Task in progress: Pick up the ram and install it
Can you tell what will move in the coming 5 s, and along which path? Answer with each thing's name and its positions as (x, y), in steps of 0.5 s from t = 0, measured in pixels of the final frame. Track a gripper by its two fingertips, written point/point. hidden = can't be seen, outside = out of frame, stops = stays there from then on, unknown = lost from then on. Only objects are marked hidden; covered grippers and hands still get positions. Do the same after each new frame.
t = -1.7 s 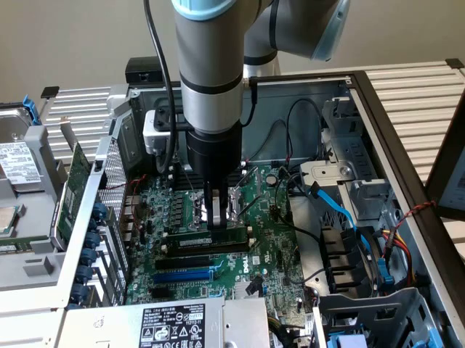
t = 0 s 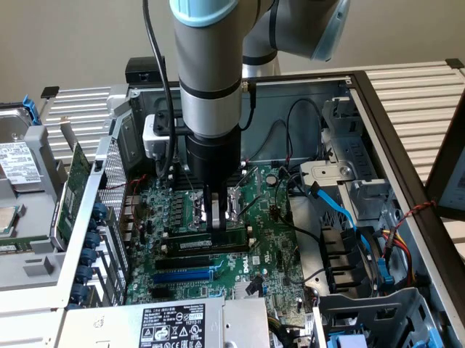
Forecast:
black robot gripper: (219, 243)/(218, 239) (216, 243)/(216, 235) (214, 238)/(214, 228) (213, 234)/(213, 226) (211, 231)/(211, 224) (209, 230)/(209, 225) stops

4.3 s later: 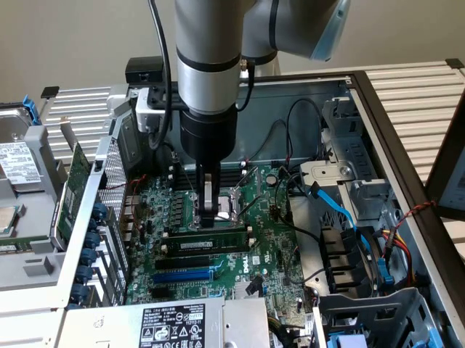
black robot gripper: (207, 226)/(207, 223) (207, 229)/(207, 226) (208, 231)/(208, 228) (209, 233)/(209, 230) (209, 234)/(209, 231) (209, 235)/(209, 232) (209, 236)/(209, 233) stops

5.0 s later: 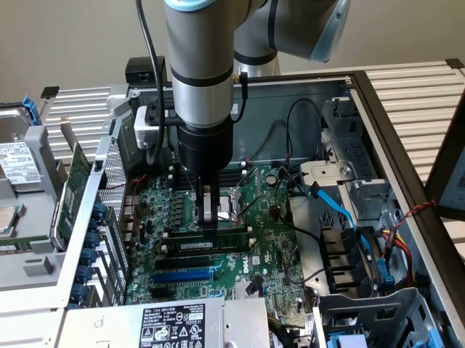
black robot gripper: (210, 239)/(210, 236) (210, 239)/(210, 236) (210, 239)/(210, 236) (210, 239)/(210, 236) (209, 236)/(209, 234) (209, 234)/(209, 231) (208, 231)/(208, 228) (208, 228)/(208, 225) (208, 225)/(208, 222) stops

